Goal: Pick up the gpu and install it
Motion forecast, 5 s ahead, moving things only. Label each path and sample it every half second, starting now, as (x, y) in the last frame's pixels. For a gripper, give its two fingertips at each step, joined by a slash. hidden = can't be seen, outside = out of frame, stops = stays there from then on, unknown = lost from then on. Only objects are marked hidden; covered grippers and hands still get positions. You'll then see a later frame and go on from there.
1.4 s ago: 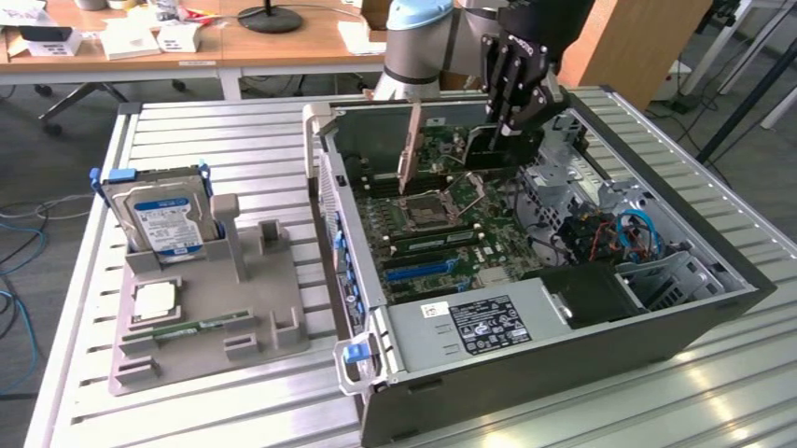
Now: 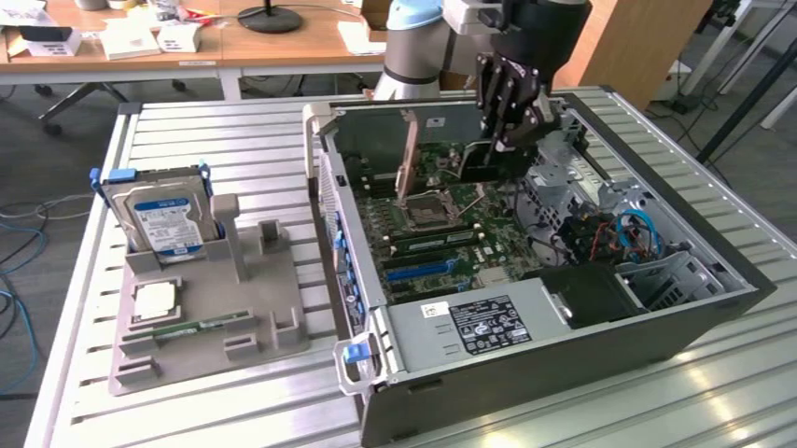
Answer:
graphics card with metal bracket: (468, 161) (466, 167) (464, 173) (463, 179) (461, 185) (459, 190) (457, 195) (456, 199) (455, 201) stops
gripper: (484, 156)/(490, 166) (482, 163)/(488, 172) (480, 168)/(486, 178) (479, 174)/(484, 183) (477, 180)/(482, 189) (475, 185)/(480, 194) (473, 190)/(479, 199) (472, 195)/(477, 204) stops

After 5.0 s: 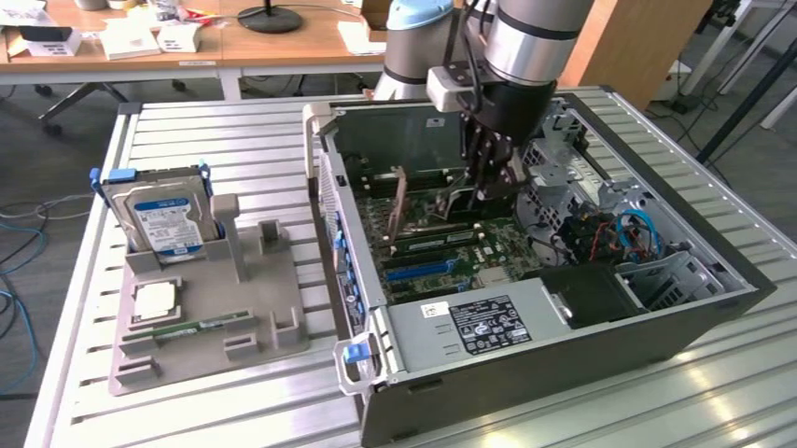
graphics card with metal bracket: (452, 205) (451, 208) (450, 210) (450, 213) (449, 215) (448, 218) (447, 221) stops
gripper: (469, 200)/(474, 209) (467, 203)/(472, 212) (466, 205)/(471, 214) (464, 207)/(470, 217) (463, 210)/(469, 219) (463, 212)/(468, 221) stops

